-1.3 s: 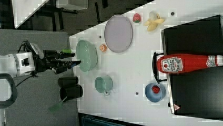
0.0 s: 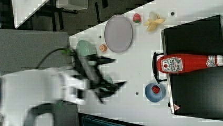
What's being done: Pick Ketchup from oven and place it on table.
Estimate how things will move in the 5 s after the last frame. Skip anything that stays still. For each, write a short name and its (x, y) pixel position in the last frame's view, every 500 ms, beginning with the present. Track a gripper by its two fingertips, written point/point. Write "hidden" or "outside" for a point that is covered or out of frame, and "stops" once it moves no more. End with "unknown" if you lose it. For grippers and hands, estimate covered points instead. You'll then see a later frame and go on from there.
red ketchup bottle: (188, 63) (188, 64) (188, 64) (190, 65) (193, 67) (165, 55) (132, 50) (99, 52) (106, 59) (122, 67) (127, 67)
black robot gripper: (116, 60)/(126, 82) (139, 58)/(147, 78) (162, 56)/(168, 75) (172, 57)/(176, 75) (177, 59)/(180, 76) (153, 52)/(159, 66) (125, 50)/(131, 60) (100, 55)/(104, 59) (108, 62)/(111, 65) (123, 70)/(126, 73) (110, 65)/(115, 71)

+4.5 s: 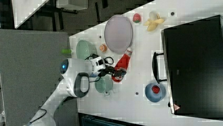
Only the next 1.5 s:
red ketchup bottle: (122, 66) (127, 67) (132, 68) (137, 69)
black robot gripper: (123, 70)/(126, 73) (110, 65)/(116, 71) (97, 60)/(105, 68) (84, 55)/(95, 66)

